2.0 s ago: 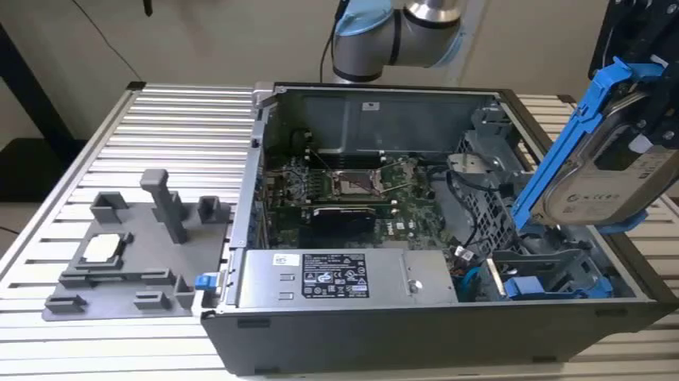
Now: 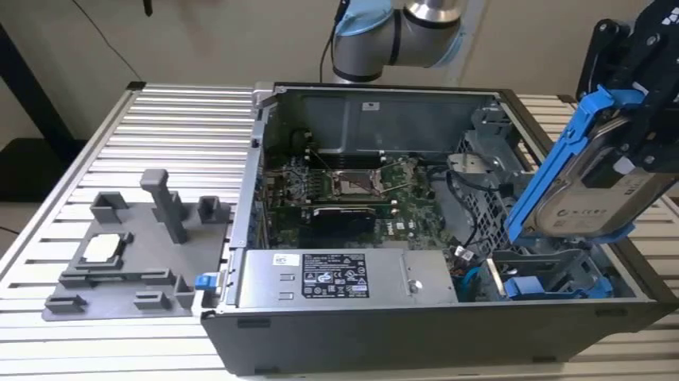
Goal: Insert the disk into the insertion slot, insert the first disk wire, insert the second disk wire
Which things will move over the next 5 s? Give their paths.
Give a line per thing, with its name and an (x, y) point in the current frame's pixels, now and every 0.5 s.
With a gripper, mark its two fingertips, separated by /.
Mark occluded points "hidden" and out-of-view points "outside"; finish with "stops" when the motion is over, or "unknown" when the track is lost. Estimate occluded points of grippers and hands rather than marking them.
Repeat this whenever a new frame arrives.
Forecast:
hard disk in blue caddy: (601, 173) (596, 181) (591, 189) (587, 197) (582, 205) (580, 208) (579, 210) (577, 213) (575, 216) (573, 221) (571, 225)
gripper: (577, 167)/(593, 187) (572, 174)/(588, 194) (568, 182)/(584, 202) (567, 188)/(582, 208) (566, 194)/(581, 214) (564, 197)/(580, 216) (564, 197)/(579, 217) (563, 200)/(578, 220) (560, 205)/(575, 225) (558, 210)/(572, 229) (560, 212)/(574, 231)

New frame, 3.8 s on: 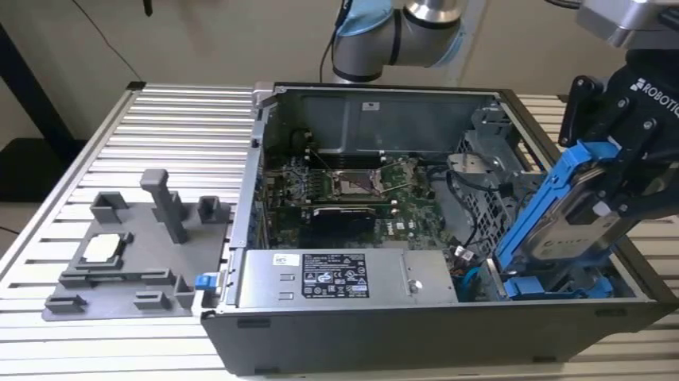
hard disk in blue caddy: (576, 215) (574, 219) (572, 223) (570, 226) (569, 228) (568, 229) (567, 232) (566, 234) (564, 237) (563, 239) (560, 242)
gripper: (561, 203)/(576, 223) (559, 208)/(573, 228) (559, 211)/(573, 231) (560, 213)/(575, 233) (560, 214)/(575, 234) (556, 215)/(570, 235) (553, 220)/(566, 239) (553, 219)/(567, 239) (554, 219)/(567, 238) (552, 224)/(565, 243) (548, 230)/(561, 249)

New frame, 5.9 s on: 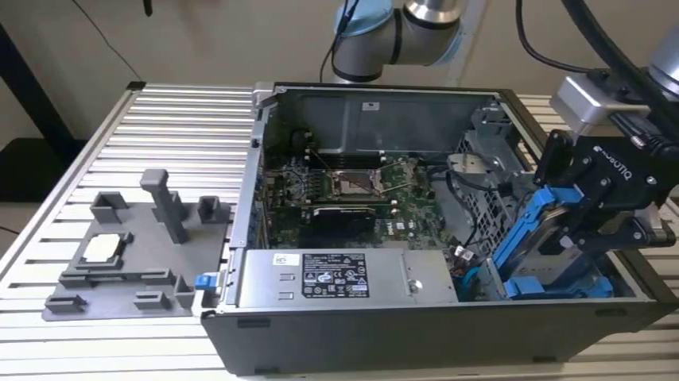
hard disk in blue caddy: (553, 248) (547, 258) (542, 269) (537, 279) (533, 288) stops
gripper: (537, 232)/(548, 251) (534, 237)/(544, 255) (533, 237)/(544, 256) (532, 235)/(546, 258) (531, 231)/(548, 261) (532, 230)/(550, 260) (538, 221)/(557, 251) (545, 211)/(565, 241) (549, 206)/(570, 236) (554, 206)/(576, 236) (560, 207)/(583, 237)

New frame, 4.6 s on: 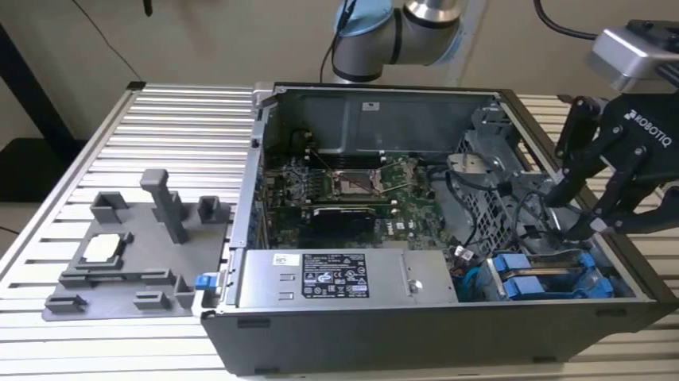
gripper: (556, 206)/(578, 236) (561, 207)/(584, 237) (563, 208)/(587, 238) (565, 208)/(588, 238) (566, 208)/(590, 238) (568, 208)/(592, 238) (569, 208)/(593, 238) (571, 209)/(596, 239) (577, 210)/(603, 240) stops

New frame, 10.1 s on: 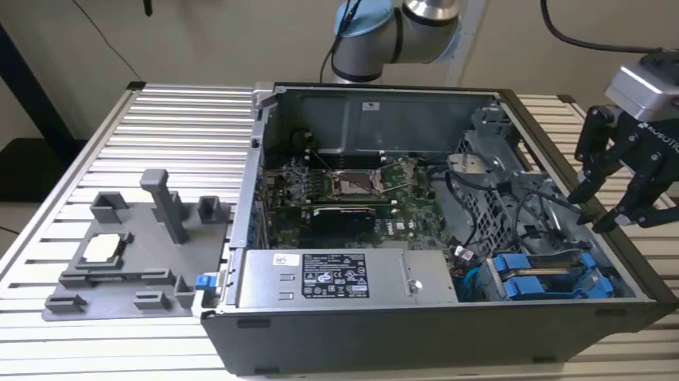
black disk wire: (547, 201) (547, 201) (547, 201) (547, 201) (547, 201) (547, 201) (547, 201) (547, 201) (541, 203) (532, 205) (525, 208)
gripper: (578, 202)/(602, 229) (578, 204)/(602, 230) (579, 204)/(604, 231) (579, 204)/(604, 231) (585, 212)/(596, 224) (587, 214)/(594, 221) (587, 214)/(594, 221) (587, 215)/(594, 221) (581, 216)/(588, 222) (570, 218)/(576, 225) (561, 221)/(567, 228)

